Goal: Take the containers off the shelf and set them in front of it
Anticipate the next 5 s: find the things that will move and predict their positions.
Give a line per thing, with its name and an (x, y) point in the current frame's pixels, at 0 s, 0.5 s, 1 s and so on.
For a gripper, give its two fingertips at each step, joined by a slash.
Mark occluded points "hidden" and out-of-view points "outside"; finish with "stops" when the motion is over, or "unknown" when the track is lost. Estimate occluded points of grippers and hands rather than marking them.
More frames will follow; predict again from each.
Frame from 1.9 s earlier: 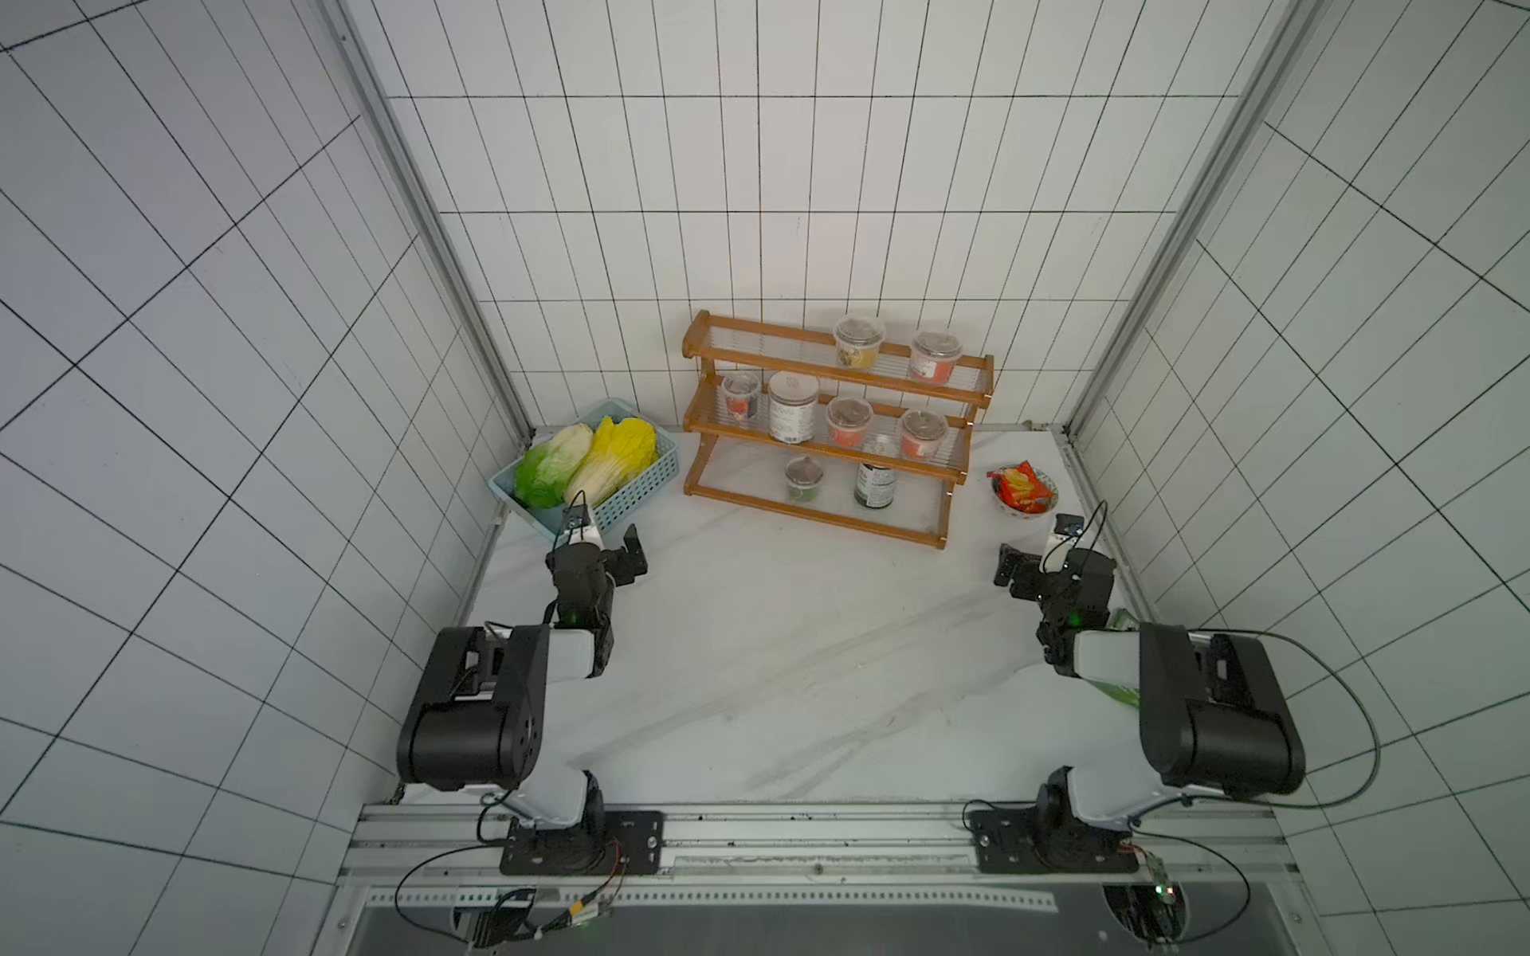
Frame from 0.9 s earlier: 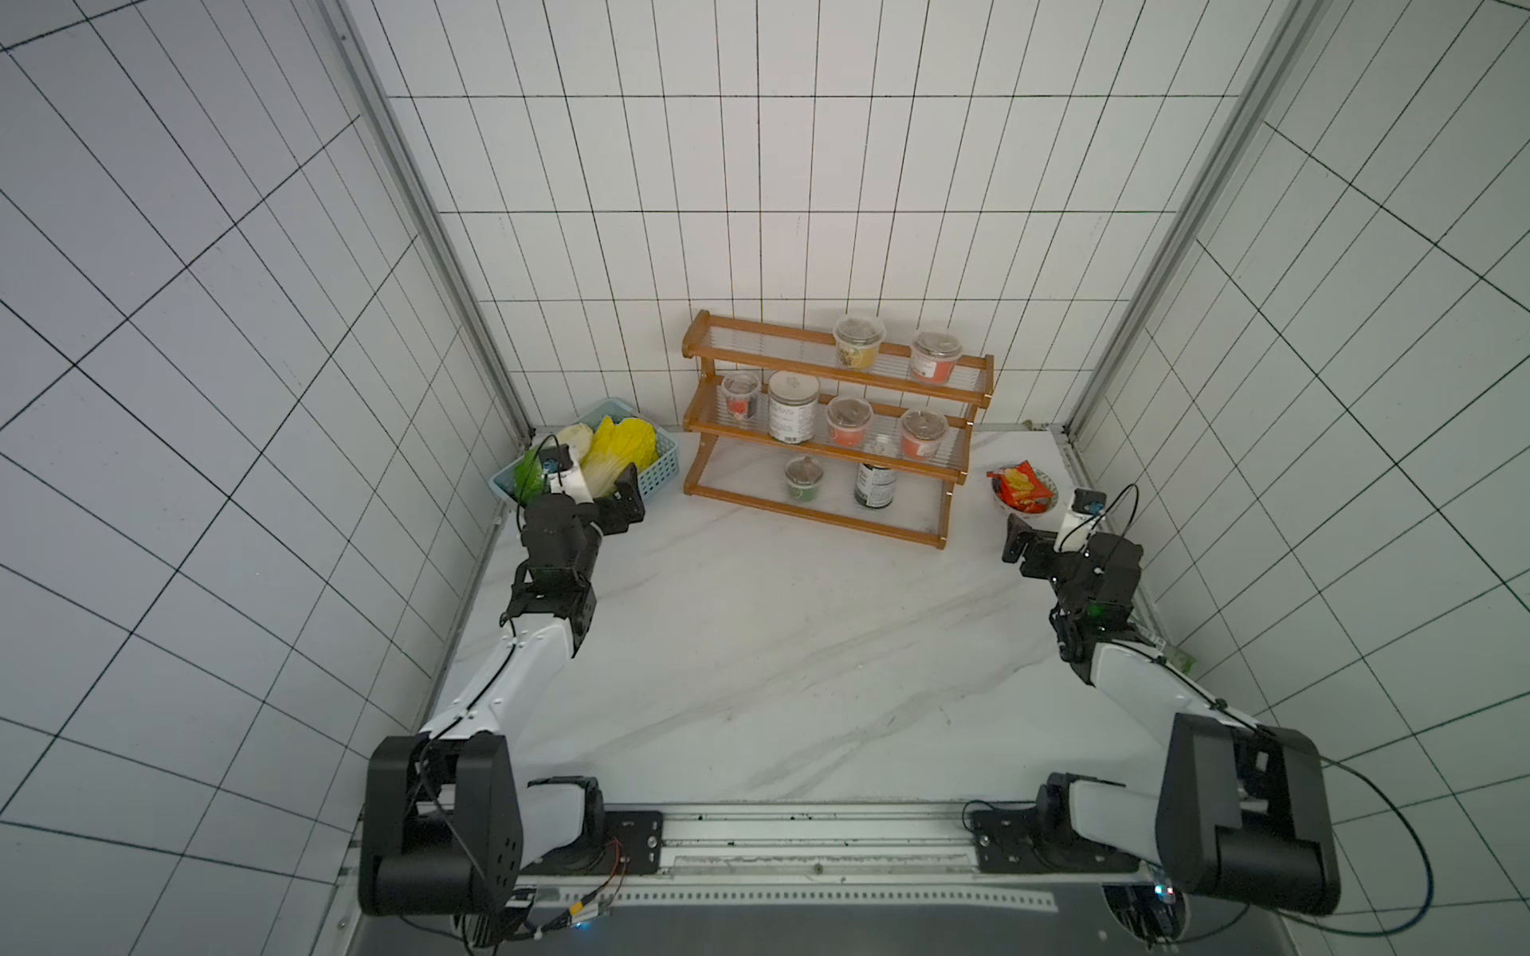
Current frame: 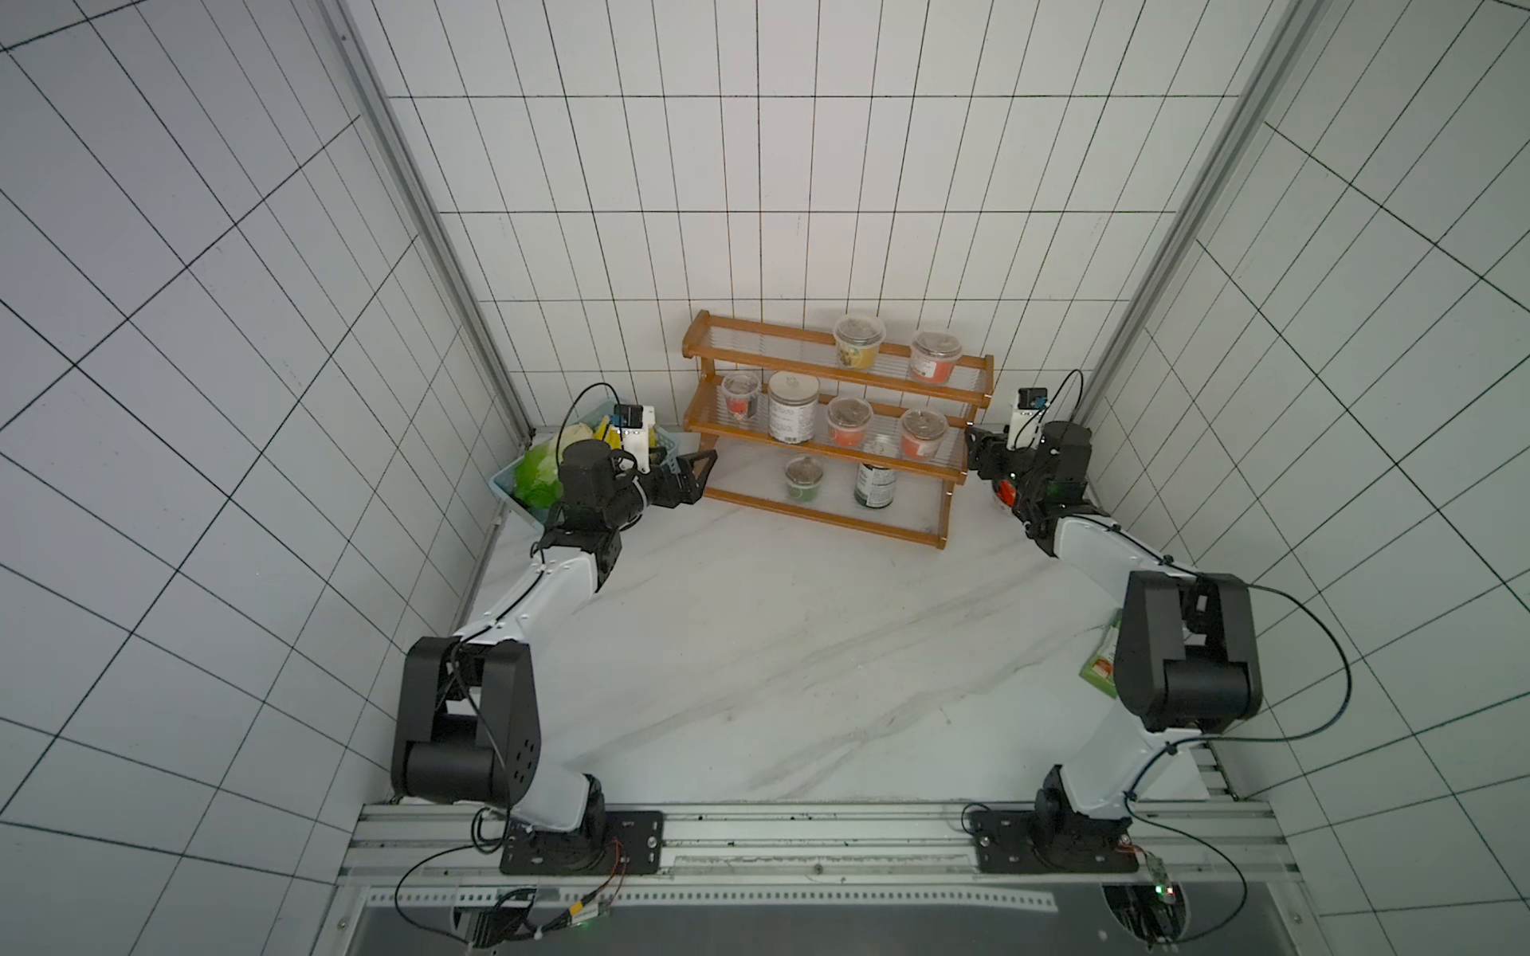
wooden three-tier shelf: (834, 428) (834, 428) (834, 431) (833, 446) (833, 461) (831, 473) (825, 474) stops
clear tub with yellow label: (858, 342) (858, 342) (858, 345) (858, 359) (858, 373) (857, 385) (850, 386) stops
clear round lid: (858, 330) (858, 330) (858, 333) (858, 347) (858, 361) (857, 373) (850, 374) stops
clear tub with red label: (935, 356) (935, 356) (935, 358) (938, 370) (940, 382) (940, 392) (934, 392) stops
small jar with red label: (739, 397) (739, 397) (738, 401) (736, 423) (733, 444) (730, 461) (724, 462) stops
large white canister: (791, 406) (791, 406) (791, 410) (792, 430) (793, 450) (793, 466) (787, 467) stops
clear tub with red label: (849, 423) (849, 423) (849, 426) (851, 441) (852, 456) (852, 468) (846, 468) stops
clear tub with red label: (920, 435) (922, 435) (923, 437) (927, 448) (930, 460) (931, 468) stops
clear tub with green label: (803, 478) (803, 478) (804, 482) (805, 501) (807, 520) (807, 536) stops
dark jar with white lid: (877, 473) (877, 473) (878, 476) (880, 489) (883, 503) (883, 514) stops
robot's left gripper: (666, 450)/(711, 456) (659, 456)/(704, 459) (659, 458)/(704, 462) (655, 457)/(702, 460) (647, 442)/(695, 442) (660, 440)/(688, 440) (678, 443)/(686, 443) (668, 446)/(676, 446) (665, 443)/(675, 443) (649, 441)/(673, 440) (621, 473)/(654, 471)
robot's right gripper: (967, 428)/(1004, 427) (965, 407)/(994, 406) (968, 402)/(983, 401) (971, 403)/(980, 402) (971, 419)/(980, 418) (964, 427)/(972, 425) (963, 427)/(971, 425) (953, 426)/(961, 424) (952, 428)/(963, 426) (955, 438)/(982, 431) (964, 469)/(1000, 459)

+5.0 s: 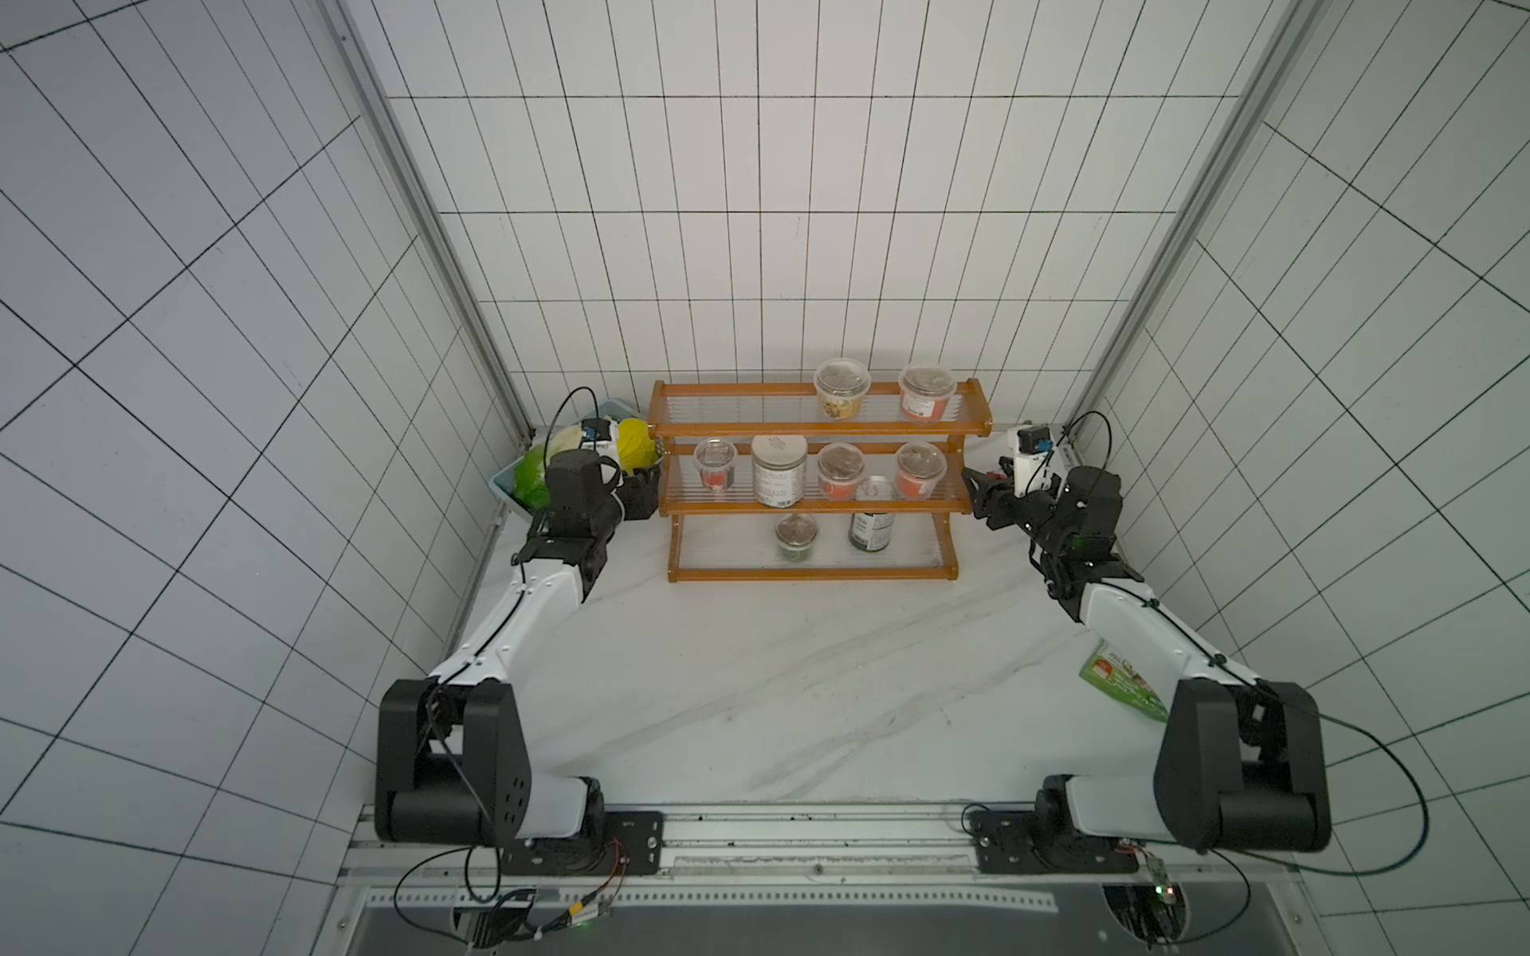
clear tub with yellow label: (841, 387) (841, 387) (841, 387) (841, 387) (840, 387) (838, 387) (832, 387) (833, 410) (834, 433) (812, 500) (774, 597)
clear round lid: (841, 375) (841, 375) (841, 375) (841, 374) (840, 374) (838, 373) (832, 373) (778, 476) (724, 580) (703, 621) (703, 621)
robot's left gripper: (621, 473)/(654, 471) (647, 477)/(701, 481) (651, 484)/(704, 488) (645, 486)/(697, 487) (642, 485)/(694, 485) (642, 485)/(694, 485) (641, 487)/(693, 486) (640, 485)/(692, 485) (636, 483)/(688, 482) (632, 489)/(685, 486) (660, 569)/(716, 570)
robot's right gripper: (964, 469)/(1000, 459) (965, 486)/(1018, 467) (923, 448)/(971, 426) (841, 417)/(896, 403) (824, 407)/(879, 394) (813, 396)/(863, 378) (813, 394)/(849, 378) (818, 404)/(852, 385) (818, 418)/(851, 393) (767, 548)/(792, 513) (733, 658)/(751, 619)

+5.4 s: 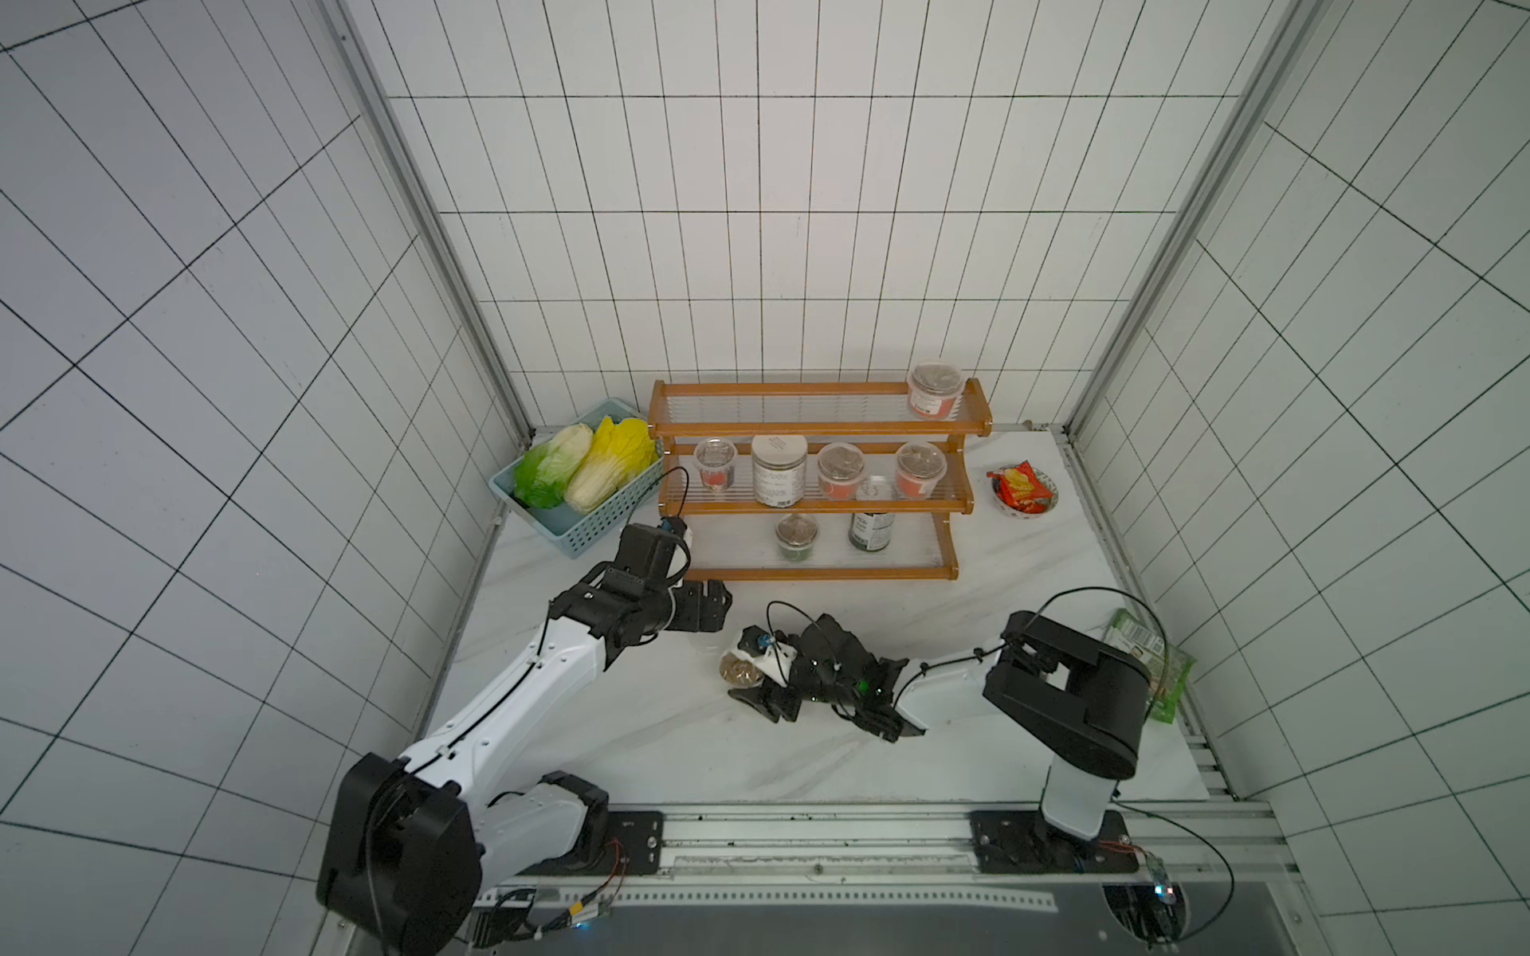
robot's left gripper: (670, 599)/(726, 602) (670, 610)/(727, 614) (672, 617)/(728, 621) (683, 624)/(732, 632) (686, 633)/(731, 639) (688, 633)/(726, 638) (687, 607)/(726, 613) (707, 644)/(747, 661) (705, 680)/(746, 697) stops
robot's right gripper: (729, 693)/(743, 653) (718, 707)/(733, 657) (735, 710)/(752, 650) (753, 711)/(773, 649) (764, 695)/(786, 633) (767, 694)/(789, 632) (770, 692)/(792, 631) (789, 655)/(819, 597) (815, 644)/(850, 590) stops

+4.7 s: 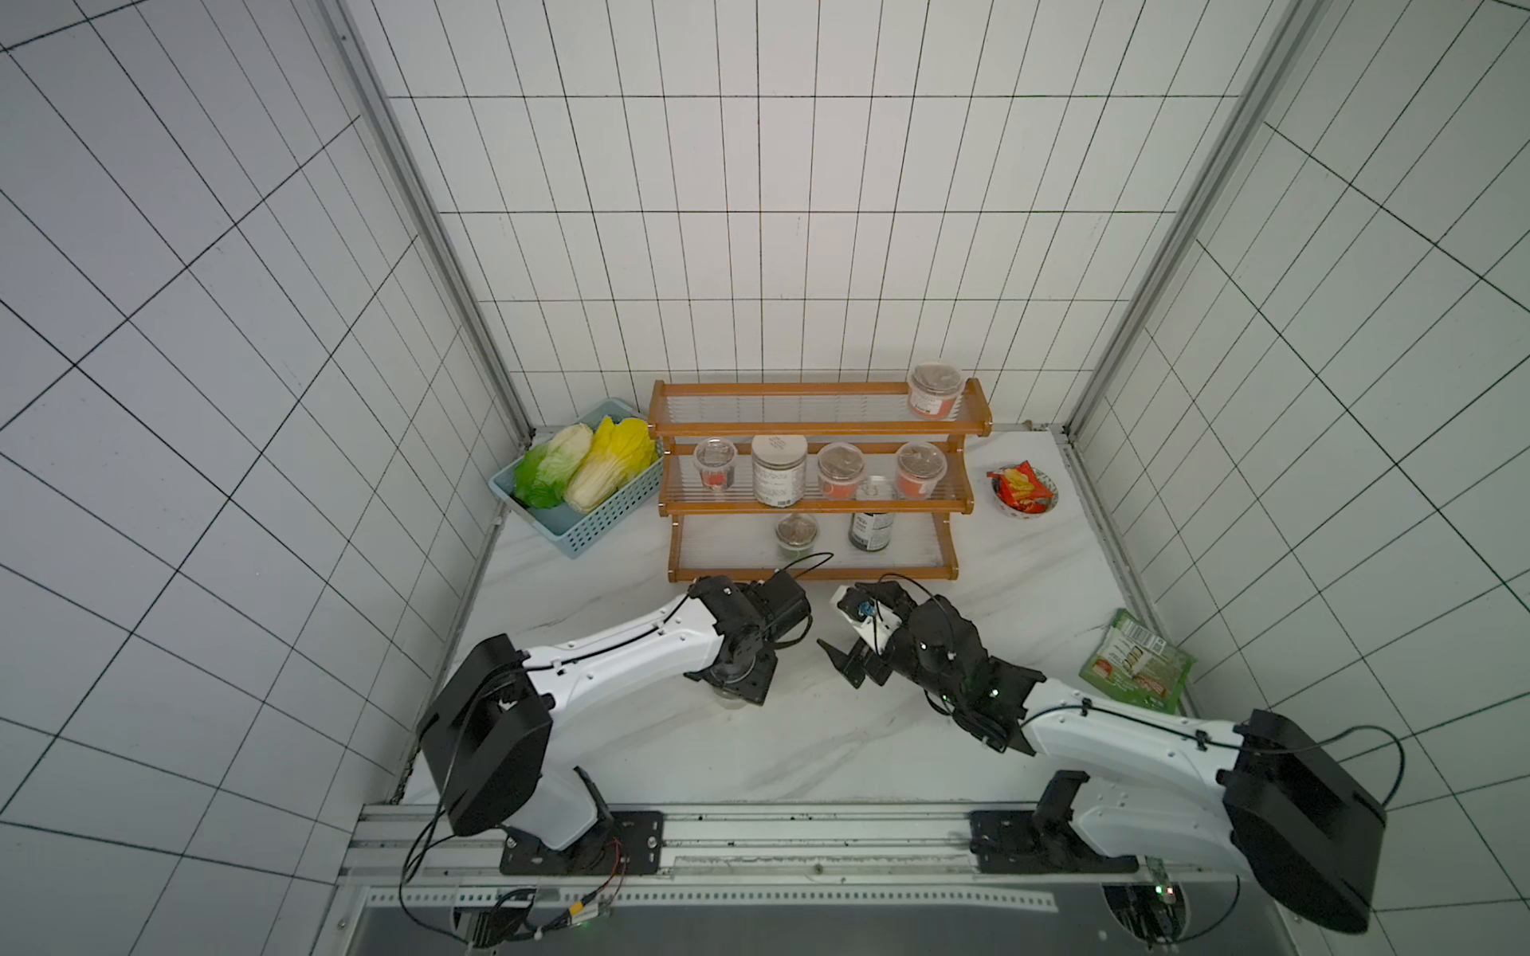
clear tub with yellow label: (731, 681) (731, 681) (724, 681) (722, 679) (717, 674) (712, 672) (708, 669) (711, 666) (734, 638) (737, 624) (739, 619)
clear round lid: hidden hidden hidden hidden (715, 667) (712, 664) (708, 662) (711, 658) (734, 631) (736, 617) (736, 612)
robot's left gripper: (709, 671)/(751, 687) (707, 675)/(750, 691) (699, 671)/(745, 688) (690, 667)/(741, 684) (691, 664)/(739, 675) (684, 660)/(736, 672) (681, 662)/(732, 669) (683, 662)/(732, 668) (708, 628)/(755, 636) (711, 609)/(760, 619) (709, 609)/(759, 620)

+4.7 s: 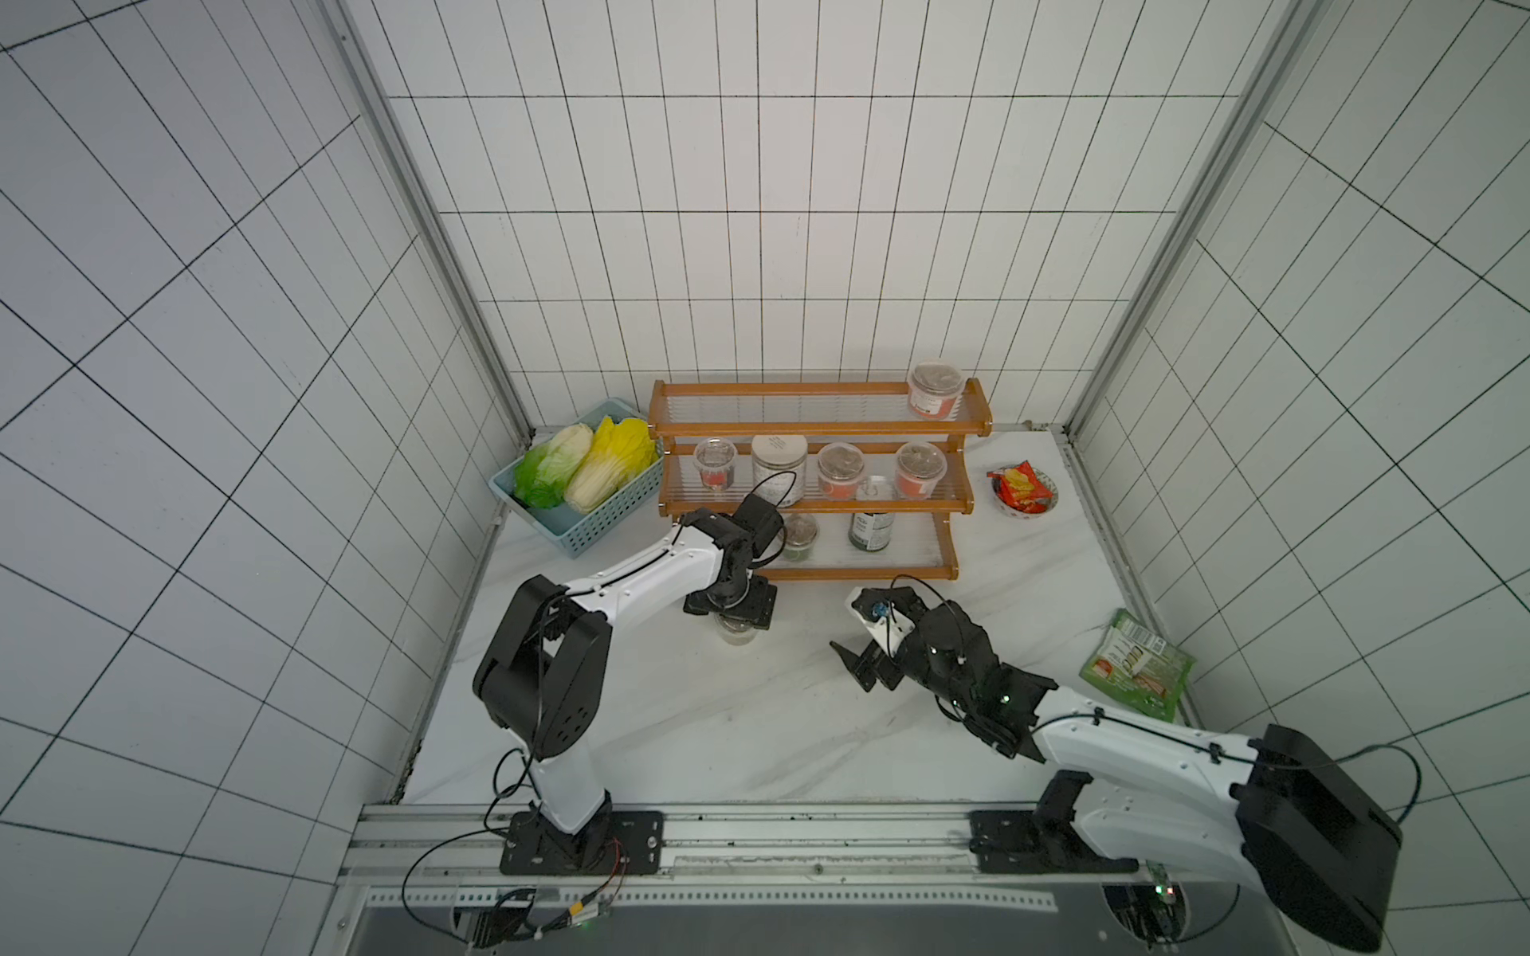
robot's left gripper: (710, 611)/(759, 621) (707, 606)/(757, 617) (700, 600)/(745, 608) (688, 593)/(728, 599) (684, 590)/(723, 596) (685, 590)/(722, 596) (684, 579)/(725, 585) (670, 549)/(732, 557) stops
robot's right gripper: (833, 642)/(872, 593) (834, 640)/(873, 591) (834, 641)/(873, 592) (834, 641)/(874, 592) (835, 641)/(874, 592) (835, 640)/(875, 592) (841, 636)/(882, 588) (891, 525)/(949, 488) (926, 411)/(984, 401) (906, 404)/(960, 391) (903, 388)/(951, 375)

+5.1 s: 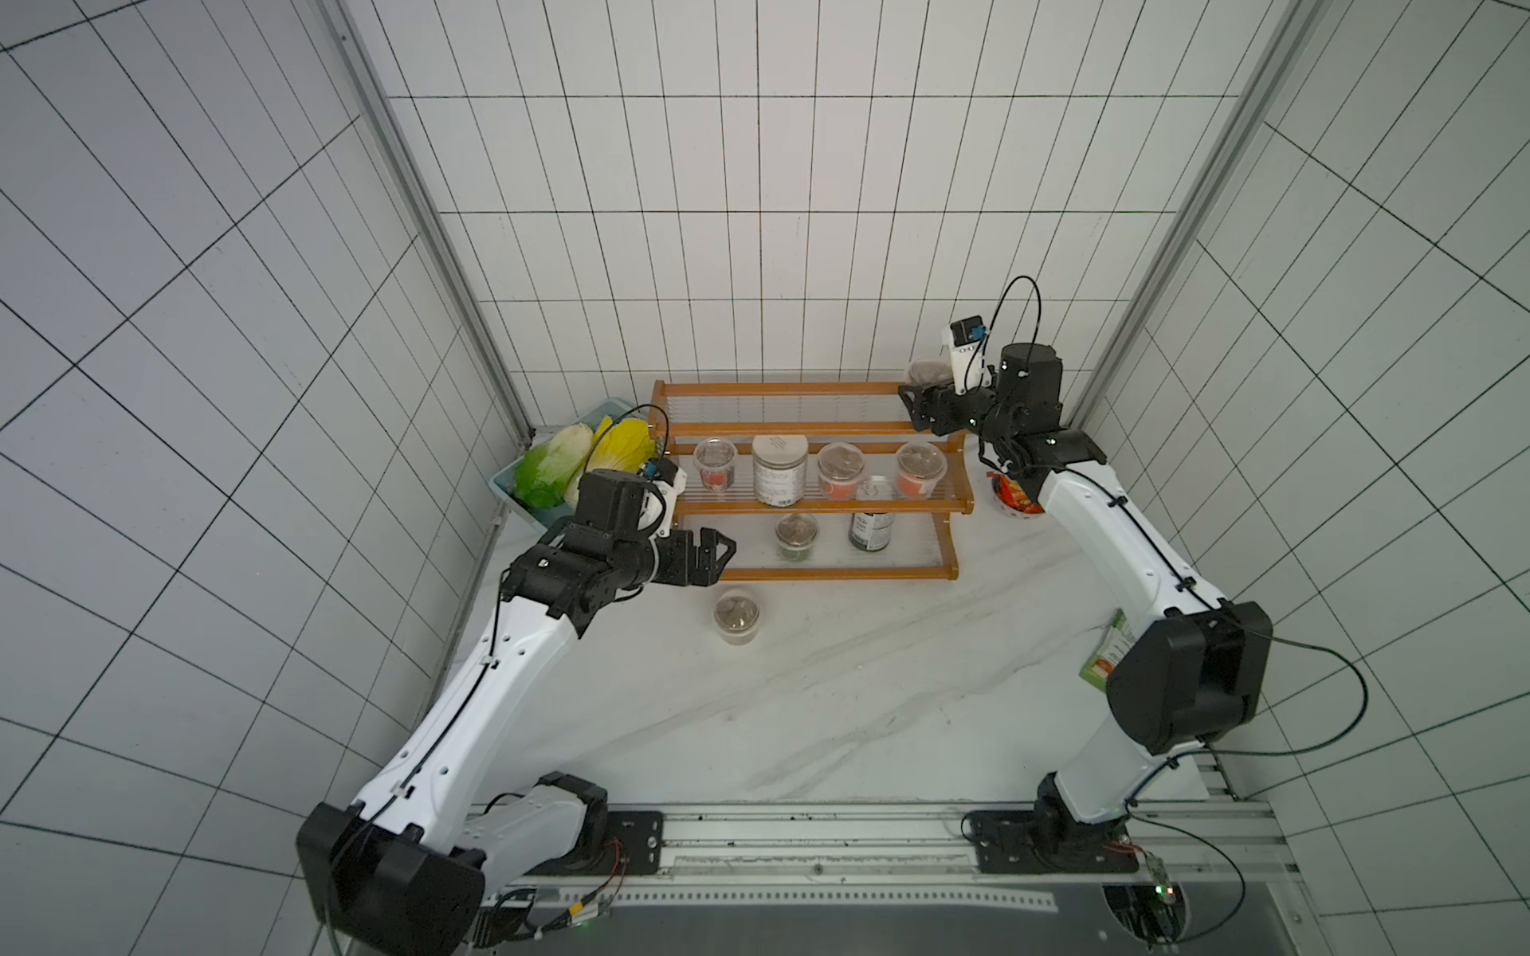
clear tub with red label: (930, 387) (934, 387) (895, 441) (821, 596) (802, 616) (794, 614) (799, 613) stops
robot's left gripper: (673, 543)/(729, 549) (673, 544)/(729, 549) (663, 543)/(719, 543) (659, 543)/(715, 541) (661, 543)/(716, 541) (662, 542)/(718, 541) (664, 543)/(719, 542) (665, 544)/(720, 542) (666, 544)/(721, 543) (678, 528)/(737, 534) (677, 480)/(735, 482)
robot's right gripper: (903, 387)/(947, 373) (901, 389)/(943, 373) (868, 439)/(909, 406) (794, 626)/(820, 585) (777, 633)/(803, 598) (776, 631)/(803, 595) (787, 632)/(818, 595) (795, 629)/(829, 590) (807, 639)/(841, 600) (843, 626)/(886, 584) (890, 598)/(943, 563)

